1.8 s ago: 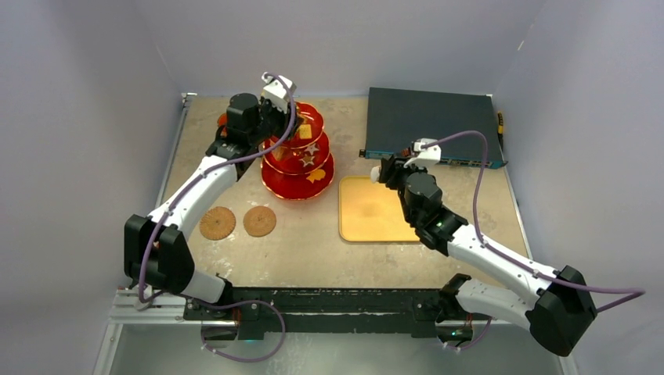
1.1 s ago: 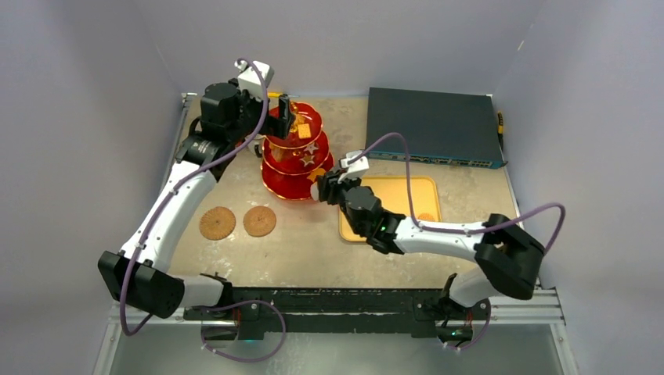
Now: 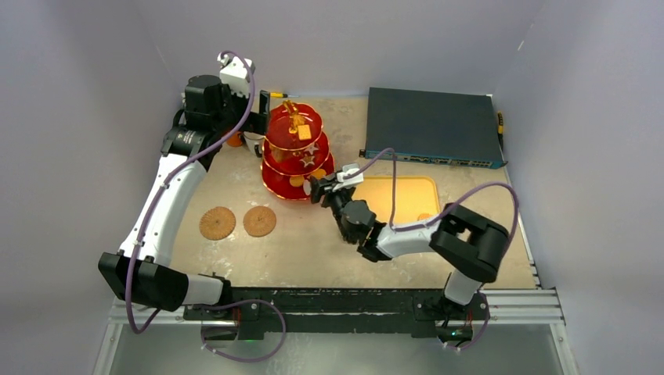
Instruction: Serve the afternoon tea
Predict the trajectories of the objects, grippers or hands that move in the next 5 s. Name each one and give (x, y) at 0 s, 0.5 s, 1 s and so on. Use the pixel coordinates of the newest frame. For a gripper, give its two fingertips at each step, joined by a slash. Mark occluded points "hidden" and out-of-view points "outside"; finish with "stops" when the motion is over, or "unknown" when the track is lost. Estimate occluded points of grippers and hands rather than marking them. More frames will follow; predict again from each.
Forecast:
metal tongs: (322, 193) (378, 199) hidden hidden hidden hidden hidden hidden hidden hidden (309, 188)
robot's left gripper: (238, 106)/(270, 116) (240, 105)/(272, 115) (242, 103)/(273, 113) (242, 100)/(273, 110) (242, 97)/(274, 107) (242, 86)/(274, 96) (238, 84)/(270, 94) (231, 79)/(263, 88) stops
robot's right gripper: (312, 176)/(331, 172) (372, 181)/(392, 183) (403, 195)/(423, 202) (418, 196)/(439, 207) (430, 196)/(450, 210) (430, 195)/(448, 209) (430, 194)/(445, 206) (416, 181)/(430, 190) (340, 160)/(357, 162) (299, 166)/(315, 165) (299, 168)/(319, 166)

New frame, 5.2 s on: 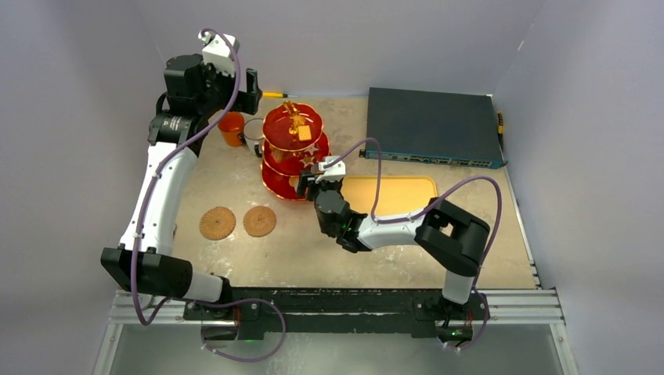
yellow tray: (389, 208) (389, 208) (389, 208) (389, 210) (389, 212) (389, 212) (389, 212) (388, 212) (398, 212) (424, 214) (425, 214)
metal tongs: (315, 192) (341, 192) (381, 208) (391, 212) (386, 213) (380, 211) (380, 211) (379, 210) (390, 209) (419, 207) (420, 208)
robot's left gripper: (228, 83)/(261, 93) (228, 83)/(261, 93) (229, 82)/(261, 93) (228, 82)/(261, 93) (227, 81)/(260, 92) (227, 81)/(260, 92) (226, 80)/(259, 91) (217, 82)/(251, 91) (210, 86)/(243, 95) (233, 104)/(259, 117) (277, 110)/(293, 125)
robot's right gripper: (301, 170)/(322, 168) (340, 173)/(357, 178) (375, 194)/(388, 206) (385, 198)/(399, 217) (383, 196)/(399, 219) (358, 181)/(379, 195) (335, 204)/(349, 204) (331, 217)/(341, 217) (340, 206)/(341, 206) (374, 209)/(375, 209) (368, 183)/(385, 186)

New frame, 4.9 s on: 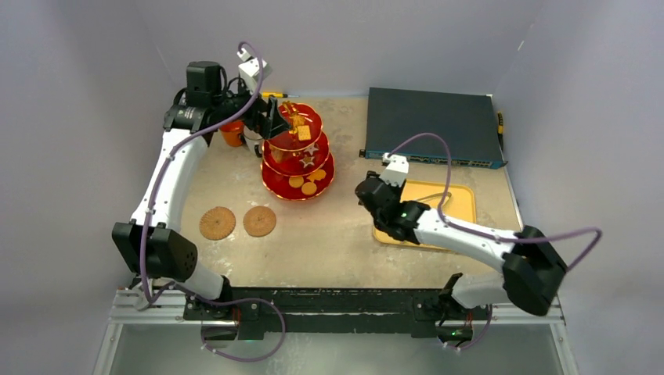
red three-tier cake stand: (297, 154) (297, 154) (297, 152) (307, 148) (317, 138) (320, 135) stops
round orange biscuit: (297, 181) (297, 181) (296, 180) (307, 180) (316, 166) (319, 163) stops
round orange biscuit: (308, 187) (308, 187) (308, 187) (320, 186) (330, 172) (332, 170) stops
round woven coaster: (259, 221) (259, 221) (259, 221) (259, 221) (259, 221) (259, 221) (259, 221) (259, 221) (262, 223) (297, 229) (324, 220)
robot's left gripper: (273, 110)/(291, 126) (289, 112)/(300, 122) (298, 113)/(301, 116) (308, 109)/(308, 110) (323, 101)/(323, 102) (326, 91)/(333, 102) (293, 79)/(314, 101) (184, 99)/(215, 112) (197, 186)/(213, 204) (208, 201)/(217, 223) (222, 193)/(229, 215)
robot's right gripper: (367, 189)/(383, 192) (371, 173)/(388, 176) (373, 171)/(389, 175) (374, 174)/(389, 177) (374, 176)/(389, 179) (374, 177)/(388, 180) (330, 196)/(352, 193) (253, 210)/(270, 199) (256, 225)/(266, 217) (294, 230)/(304, 223) (320, 220)/(330, 216)

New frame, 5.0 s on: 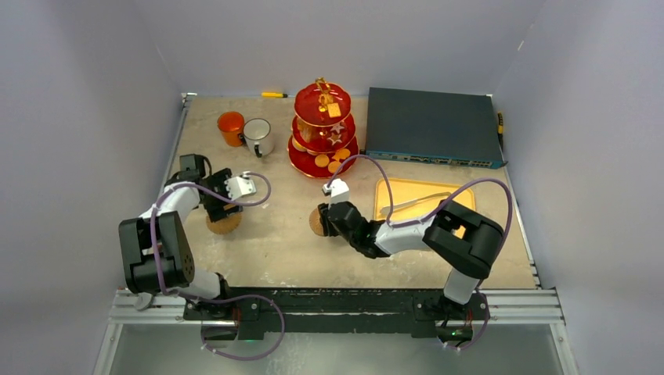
round woven coaster: (224, 219) (243, 220) (251, 225) stops
white enamel mug: (257, 137) (257, 137) (257, 137) (257, 137) (257, 137) (258, 150) (258, 167) (259, 182) (260, 182) (262, 181) (273, 186)
robot's left gripper: (223, 192)/(230, 214) (250, 197)/(256, 220) (239, 148)/(251, 172) (243, 111)/(256, 129) (257, 108)/(265, 122) (256, 123)/(257, 124) (258, 132)/(258, 133) (251, 171)/(251, 171) (252, 172)/(252, 172) (254, 171)/(254, 171) (259, 174)/(259, 175)
robot's right gripper: (320, 220)/(330, 216) (321, 217)/(331, 213) (319, 212)/(334, 206) (310, 213)/(325, 207) (312, 212)/(326, 207) (312, 214)/(326, 208) (306, 210)/(324, 203) (277, 198)/(301, 187) (263, 201)/(286, 188) (267, 201)/(278, 192) (278, 199)/(279, 198)

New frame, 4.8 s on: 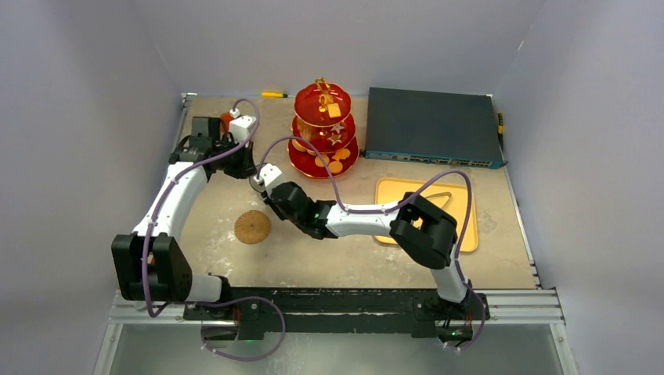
white enamel mug: (265, 183) (291, 191) (313, 199) (324, 207) (325, 208) (326, 208) (327, 207) (327, 207) (327, 207) (329, 207) (336, 205)
robot's left gripper: (258, 172)/(258, 173) (259, 169)/(277, 178) (254, 152)/(276, 163) (252, 147)/(275, 159) (249, 144)/(273, 156) (237, 135)/(261, 144) (225, 106)/(247, 112) (218, 114)/(226, 116) (227, 122)/(228, 122) (228, 130)/(229, 130) (225, 127)/(225, 127)
robot's right gripper: (273, 201)/(278, 197) (296, 208)/(298, 207) (327, 219)/(329, 218) (333, 225)/(335, 224) (328, 227)/(338, 222) (322, 212)/(342, 204) (276, 220)/(298, 208) (270, 230)/(289, 217) (274, 230)/(292, 219) (275, 231)/(289, 221) (294, 225)/(308, 220)

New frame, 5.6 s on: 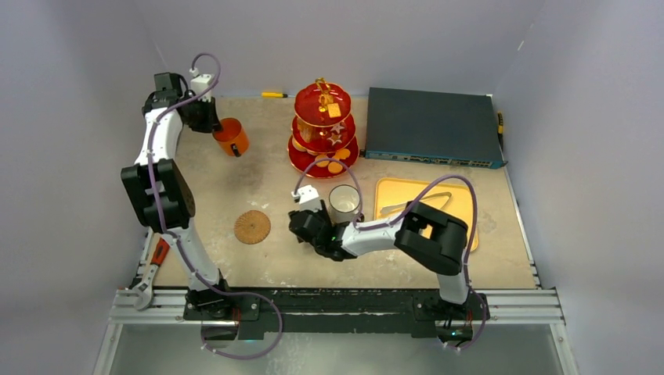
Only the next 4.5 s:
round woven coaster: (252, 226) hidden hidden (285, 215) stops
orange mug: (230, 137) (228, 142) (224, 146) (241, 161) (250, 170) (255, 173) (263, 180) (276, 190) (283, 200) (282, 205)
robot's left gripper: (222, 128)/(223, 128) (214, 131)/(214, 131) (214, 138)/(214, 138) (240, 158)/(240, 158) (243, 165)/(244, 165) (251, 166)/(251, 166) (252, 170)/(254, 170) (251, 160)/(273, 169) (229, 153)/(253, 157) (227, 154)/(252, 158)
robot's right gripper: (299, 225)/(314, 219) (236, 233)/(256, 216) (241, 237)/(256, 220) (266, 222)/(286, 206) (254, 198)/(275, 182) (261, 196)/(273, 187) (268, 193)/(271, 191) (297, 212)/(299, 210) (293, 217)/(295, 216) (290, 223)/(293, 221)

